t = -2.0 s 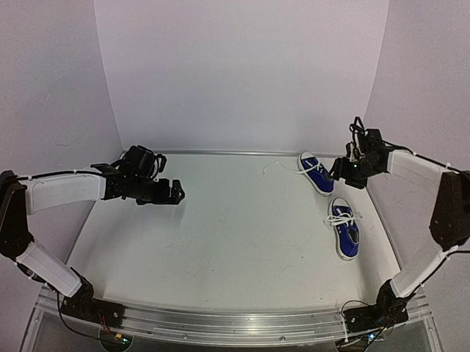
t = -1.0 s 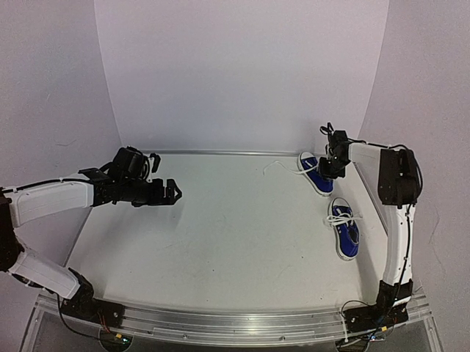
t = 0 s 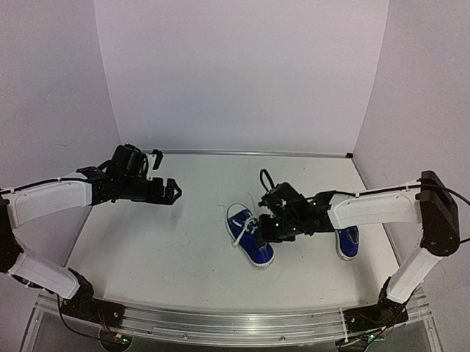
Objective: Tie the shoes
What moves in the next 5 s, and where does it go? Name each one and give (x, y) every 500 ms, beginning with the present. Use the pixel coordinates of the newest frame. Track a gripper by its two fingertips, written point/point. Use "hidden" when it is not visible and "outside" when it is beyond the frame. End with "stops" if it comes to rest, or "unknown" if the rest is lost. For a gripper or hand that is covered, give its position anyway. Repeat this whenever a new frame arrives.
blue sneaker: (250, 235) (266, 211) (272, 227) (272, 227) (269, 230) (234, 243) (220, 246) stops
white shoelace: (246, 226) (258, 206) (261, 221) (261, 221) (258, 224) (219, 230) (208, 231) (215, 233) (218, 234) (219, 233) (222, 220)
left gripper: (181, 195)/(181, 191) (194, 216)/(197, 211) (222, 226)/(228, 218) (227, 220)/(229, 218) (218, 217)/(220, 215) (178, 195)/(178, 193) (166, 200)/(166, 198) (170, 207)/(171, 205) (172, 208)/(173, 206) (174, 205)/(175, 203) (163, 177)/(163, 176)
right gripper: (258, 243)/(258, 238) (272, 229)/(271, 225) (276, 241)/(275, 237) (276, 242)/(275, 238) (274, 245)/(273, 241) (237, 257)/(236, 253) (225, 257)/(225, 253) (247, 225)/(245, 218) (254, 220)/(250, 214) (256, 225)/(254, 223) (288, 172)/(287, 170)

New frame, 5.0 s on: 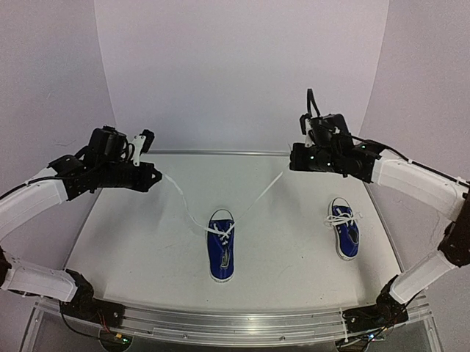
white shoelace: (222, 219) (222, 220) (231, 208) (240, 211) (247, 219) (249, 235) (248, 245) stops
left gripper: (162, 175)/(162, 174) (172, 173)/(172, 171) (231, 144)/(231, 141) (268, 154)/(268, 151) (294, 172)/(295, 170) (302, 213)/(304, 210) (292, 252)/(295, 249) (269, 236)/(275, 232) (264, 244)/(270, 240) (264, 247)/(268, 244) (261, 227)/(264, 225)
right gripper: (291, 168)/(290, 166) (272, 176)/(271, 174) (262, 155)/(262, 153) (278, 165)/(278, 162) (297, 170)/(297, 167) (316, 171)/(314, 167) (315, 179)/(313, 175) (314, 191)/(313, 188) (314, 192)/(313, 189) (314, 193)/(313, 189) (310, 215)/(308, 211)

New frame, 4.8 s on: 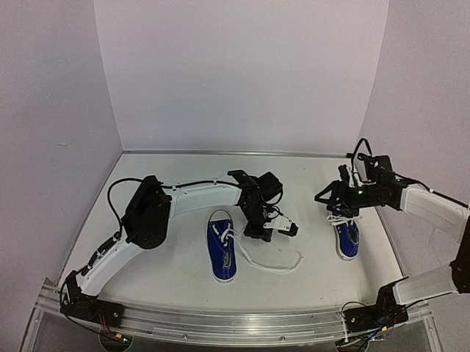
white shoelace: (248, 246) (242, 241) (235, 236) (229, 227) (221, 224) (212, 238) (204, 243) (200, 239) (200, 241) (204, 243) (207, 245)
left gripper: (267, 241)/(269, 240) (250, 198)/(252, 196) (222, 169)/(224, 166) (207, 198)/(208, 196) (197, 226)/(197, 224) (197, 239)/(197, 237) (189, 232)/(189, 230) (175, 208)/(175, 205) (176, 209)/(176, 207) (189, 222)/(190, 220) (204, 235)/(204, 233)
right gripper: (316, 201)/(314, 197) (298, 243)/(296, 239) (297, 259)/(295, 257) (263, 201)/(262, 199) (229, 163)/(229, 160) (205, 193)/(204, 189) (199, 215)/(196, 211) (211, 227)/(206, 223) (218, 233)/(214, 229) (221, 231)/(219, 229) (222, 230)/(220, 228)

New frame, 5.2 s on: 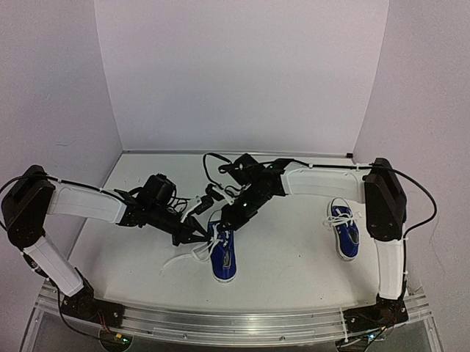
white shoelace: (209, 246) (209, 244) (209, 245) (209, 244) (216, 244) stops
left gripper: (210, 240)/(210, 238) (212, 229)/(212, 227) (211, 233)/(211, 231) (219, 230)/(219, 228) (227, 235)/(227, 233) (228, 241)/(228, 239) (228, 241)/(228, 238) (228, 238)/(228, 234) (213, 243)/(214, 239) (198, 251)/(200, 245) (183, 263)/(187, 257)
right gripper: (222, 230)/(220, 228) (227, 229)/(225, 227) (228, 230)/(226, 228) (226, 226)/(224, 224) (228, 224)/(226, 221) (236, 226)/(233, 222) (236, 238)/(234, 235) (232, 244)/(230, 242) (239, 243)/(237, 241) (244, 247)/(241, 244) (240, 261)/(238, 258)

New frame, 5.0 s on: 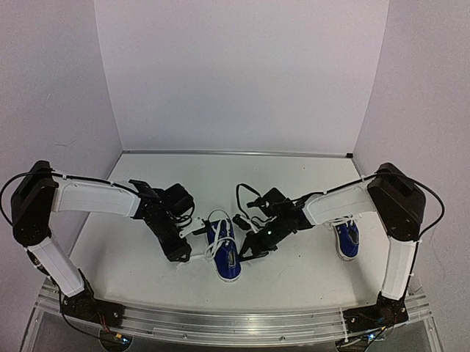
white shoelace: (217, 244) (214, 244) (217, 235) (222, 227) (222, 236) stops
left gripper: (183, 263)/(187, 257) (181, 263)/(183, 260) (178, 224)/(179, 222) (150, 202)/(150, 200) (138, 219)/(138, 217) (135, 230)/(135, 228) (142, 233)/(143, 231) (152, 235)/(152, 233) (159, 233)/(159, 224) (155, 205)/(158, 197) (192, 243)/(198, 236)
right gripper: (240, 261)/(238, 258) (235, 263)/(234, 261) (260, 230)/(259, 228) (297, 236)/(296, 233) (311, 253)/(311, 251) (322, 255)/(321, 252) (316, 252)/(315, 249) (305, 250)/(304, 247) (302, 246)/(292, 240) (307, 214)/(301, 208) (288, 203)/(284, 197)

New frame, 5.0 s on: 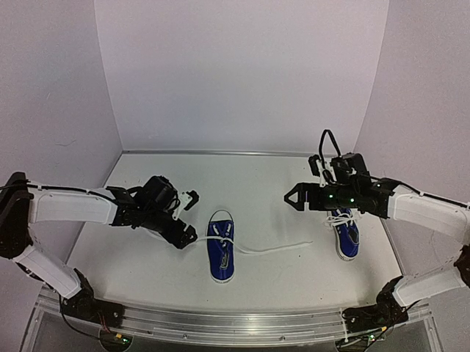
white shoelace: (222, 240) (222, 240) (222, 240) (223, 239) (226, 240) (228, 241) (227, 240) (227, 240) (224, 233) (214, 225) (204, 230)
left gripper: (192, 243)/(198, 236) (195, 248)/(200, 243) (198, 247)/(202, 243) (201, 236)/(204, 234) (215, 227)/(216, 225) (221, 233)/(222, 231) (226, 235)/(227, 233) (224, 237)/(225, 235) (231, 234)/(232, 232) (234, 238)/(235, 236) (234, 242)/(235, 240)
right gripper: (288, 203)/(284, 197) (282, 209)/(279, 204) (280, 211)/(278, 207) (281, 213)/(279, 208) (287, 235)/(284, 231) (288, 250)/(286, 247) (271, 234)/(269, 232) (272, 236)/(270, 234) (242, 198)/(241, 196) (202, 180)/(200, 178) (170, 203)/(169, 201)

